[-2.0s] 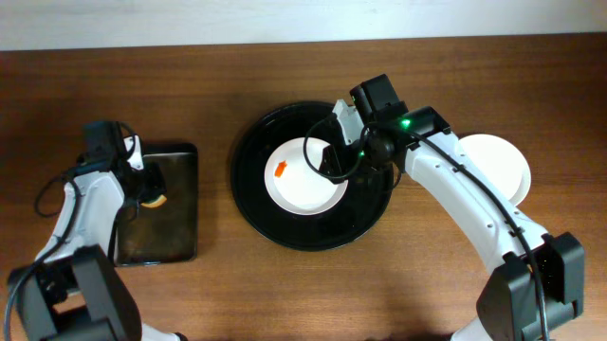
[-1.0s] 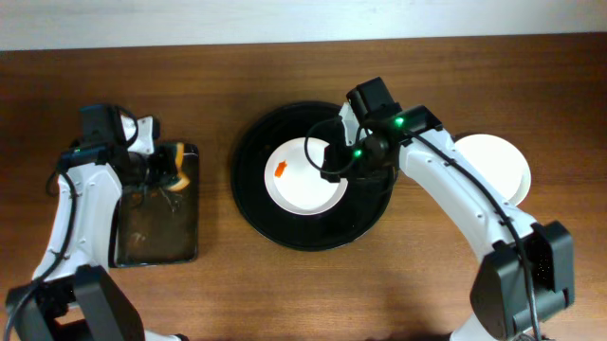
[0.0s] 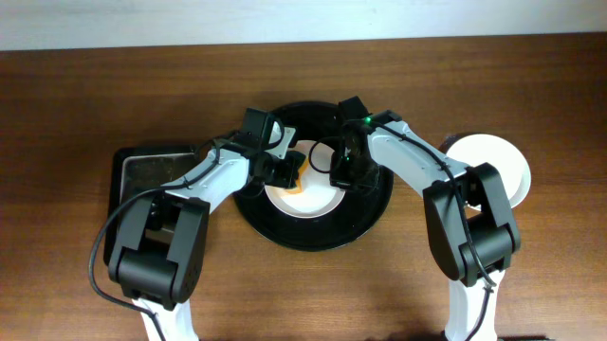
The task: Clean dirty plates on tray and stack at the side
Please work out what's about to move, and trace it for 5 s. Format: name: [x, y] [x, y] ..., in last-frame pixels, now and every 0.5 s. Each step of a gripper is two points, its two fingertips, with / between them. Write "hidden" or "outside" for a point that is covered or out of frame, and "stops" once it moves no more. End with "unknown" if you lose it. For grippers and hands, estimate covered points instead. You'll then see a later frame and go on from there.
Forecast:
green and yellow sponge: [297, 173] [281, 170] [260, 157] [265, 157] [267, 156] [267, 156] [267, 156] [267, 156] [267, 156] [239, 159] [170, 165]
white plate: [304, 179] [303, 179] [307, 184] [337, 169] [358, 152] [357, 149] [348, 167] [390, 171] [452, 171] [488, 171] [487, 171]
robot's left gripper: [297, 177]/[297, 177] [272, 173]/[272, 173] [259, 157]/[259, 157] [269, 158]/[269, 158] [269, 158]/[269, 158] [269, 158]/[269, 158] [269, 158]/[269, 158] [269, 158]/[269, 158] [270, 158]/[270, 158] [271, 159]/[271, 159] [192, 155]/[192, 155]
robot's right gripper: [344, 190]/[344, 190] [343, 190]/[344, 190] [350, 191]/[350, 191] [389, 139]/[389, 139] [390, 133]/[390, 133] [385, 134]/[385, 134] [380, 147]/[380, 147] [446, 146]/[447, 146] [522, 186]/[522, 186] [516, 181]/[532, 196] [436, 145]/[463, 151]

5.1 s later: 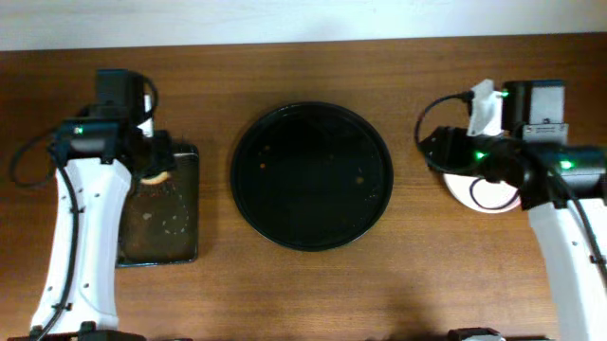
green and yellow sponge: [156, 167] [159, 202] stops
robot's left gripper: [152, 162]/[152, 162] [157, 210]/[165, 208] [157, 203]/[176, 199] [150, 162]/[187, 160] [131, 190]/[192, 189] [132, 190]/[192, 189] [132, 190]/[193, 189] [132, 190]/[193, 189] [116, 185]/[180, 181] [125, 219]/[183, 213] [149, 219]/[200, 215]
robot's right gripper: [422, 146]/[449, 149] [413, 146]/[441, 148] [413, 146]/[441, 148] [417, 147]/[450, 143] [428, 195]/[482, 179] [440, 195]/[502, 178] [413, 220]/[462, 207] [412, 215]/[460, 204] stops

